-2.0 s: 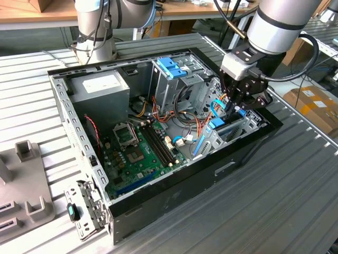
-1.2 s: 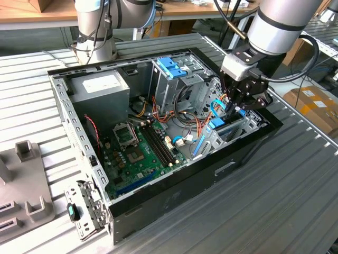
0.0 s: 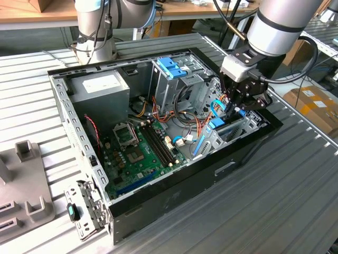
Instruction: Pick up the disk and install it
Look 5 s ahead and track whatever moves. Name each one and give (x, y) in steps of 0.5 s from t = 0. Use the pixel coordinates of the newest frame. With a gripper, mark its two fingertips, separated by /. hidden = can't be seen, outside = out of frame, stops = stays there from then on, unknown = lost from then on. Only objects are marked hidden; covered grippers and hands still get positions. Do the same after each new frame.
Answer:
gripper: (230, 110)/(232, 112) (229, 111)/(231, 113) (229, 112)/(231, 113) (228, 113)/(230, 114) (228, 113)/(230, 115) (226, 111)/(232, 117) (225, 109)/(234, 118) (227, 105)/(237, 114) (230, 101)/(240, 109) stops

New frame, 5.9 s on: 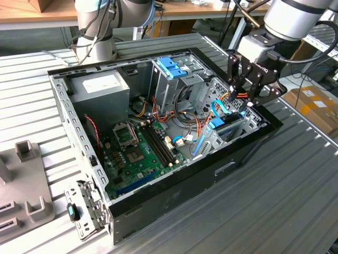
gripper: (233, 100)/(243, 108) (234, 99)/(243, 108) (233, 99)/(243, 108) (233, 99)/(243, 108) (233, 99)/(243, 107) (233, 98)/(243, 107) (232, 97)/(242, 105) (232, 96)/(242, 104) (232, 94)/(242, 103) stops

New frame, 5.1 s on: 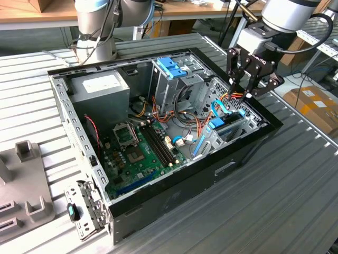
gripper: (232, 92)/(242, 100) (232, 92)/(242, 100) (232, 92)/(242, 100) (232, 92)/(242, 100) (232, 91)/(242, 99) (232, 90)/(242, 98) (232, 89)/(242, 97) (232, 89)/(242, 97) (232, 89)/(242, 97) (234, 88)/(244, 96) (239, 85)/(248, 93)

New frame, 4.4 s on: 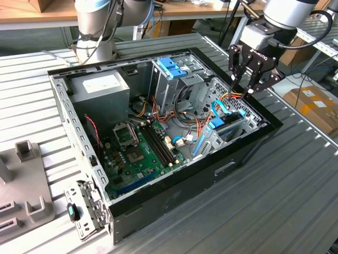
gripper: (234, 88)/(244, 96) (238, 85)/(248, 93) (241, 84)/(251, 92) stops

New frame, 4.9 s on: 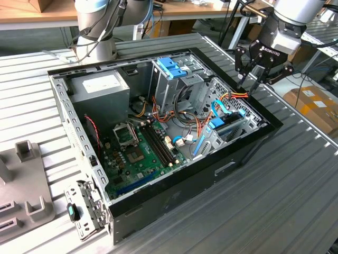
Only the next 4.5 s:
gripper: (240, 85)/(252, 90) (240, 86)/(252, 90) (240, 87)/(251, 89) (240, 87)/(252, 89) (241, 87)/(253, 89) (244, 87)/(256, 90) (246, 89)/(258, 92) stops

